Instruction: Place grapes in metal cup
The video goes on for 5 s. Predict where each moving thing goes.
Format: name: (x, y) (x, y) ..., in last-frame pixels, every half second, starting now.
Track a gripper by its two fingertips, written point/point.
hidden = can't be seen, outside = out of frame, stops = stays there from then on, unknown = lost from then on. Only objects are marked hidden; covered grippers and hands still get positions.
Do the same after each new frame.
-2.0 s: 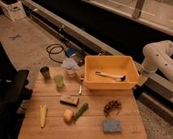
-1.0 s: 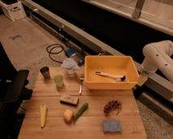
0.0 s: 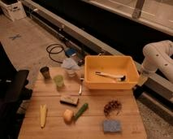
bunch of dark red grapes: (112, 108) (112, 108) (112, 108) (112, 108) (112, 108) (112, 108) (112, 108) (112, 108) (113, 109) (110, 97) (107, 86)
robot's right gripper: (139, 86)/(145, 74) (139, 86)/(144, 75) (129, 89)/(133, 77) (123, 100)/(123, 86) (122, 100)/(122, 85) (116, 105)/(115, 91) (112, 109)/(111, 96) (110, 112)/(109, 100) (111, 107)/(111, 102) (111, 98)/(111, 97) (107, 82)/(107, 81)

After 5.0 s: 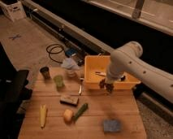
bunch of dark red grapes: (107, 86) (89, 70) (90, 70) (81, 65) (65, 62) (53, 59) (47, 59) (48, 60) (47, 63) (43, 63) (42, 65)
robot's right gripper: (107, 82)/(107, 81) (91, 65)/(91, 64) (91, 65)/(91, 64) (81, 61)/(81, 60) (64, 56)/(64, 55) (49, 54)/(48, 53) (45, 54)/(45, 53) (48, 56)/(48, 55) (48, 59)/(48, 58) (42, 58)/(42, 57) (41, 61)/(41, 60)

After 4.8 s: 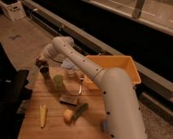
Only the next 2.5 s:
bunch of dark red grapes: (42, 63) (42, 69) (42, 71) (43, 72) (43, 73) (43, 74)
robot's right gripper: (41, 59)/(41, 58) (42, 64)/(42, 63) (42, 69)/(42, 66) (42, 73)/(45, 63) (43, 73)/(46, 60) (43, 68)/(46, 53)

